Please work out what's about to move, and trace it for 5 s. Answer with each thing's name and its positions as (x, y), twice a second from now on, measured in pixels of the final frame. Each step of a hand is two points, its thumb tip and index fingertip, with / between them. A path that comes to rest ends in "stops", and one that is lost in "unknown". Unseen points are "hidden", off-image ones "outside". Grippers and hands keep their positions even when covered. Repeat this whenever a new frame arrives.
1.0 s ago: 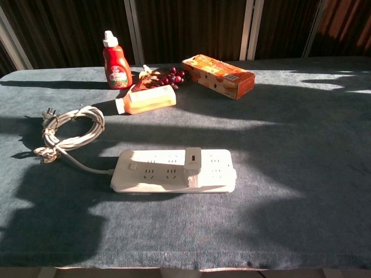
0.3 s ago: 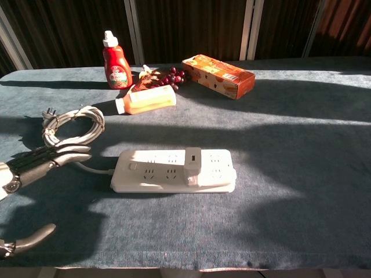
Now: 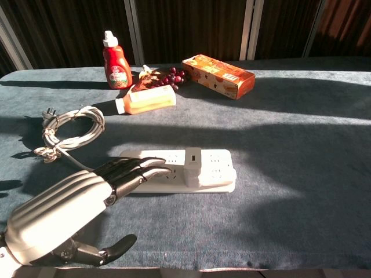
white USB charger: (192, 166) (192, 166) (192, 166) (193, 166) (193, 167) (196, 168) (200, 169) (201, 169) (201, 167) (181, 155) (124, 138)
white power strip: (173, 171) (173, 171) (173, 171) (173, 171) (173, 171) (176, 172) (180, 173) stops
left robot hand: (135, 237)/(171, 171) (192, 200)/(221, 144) (203, 195)/(228, 146) (199, 191)/(222, 147) (201, 189)/(218, 157) (203, 189)/(219, 160) (207, 188)/(223, 160) (208, 188)/(222, 160) (208, 186)/(222, 159) (188, 173)/(201, 145) (132, 155)/(145, 127)
right robot hand: outside outside outside outside outside (329, 163)/(283, 123) (294, 184)/(245, 159) (265, 200)/(215, 184) (262, 202)/(214, 189) (277, 187)/(228, 168) (316, 150)/(263, 115)

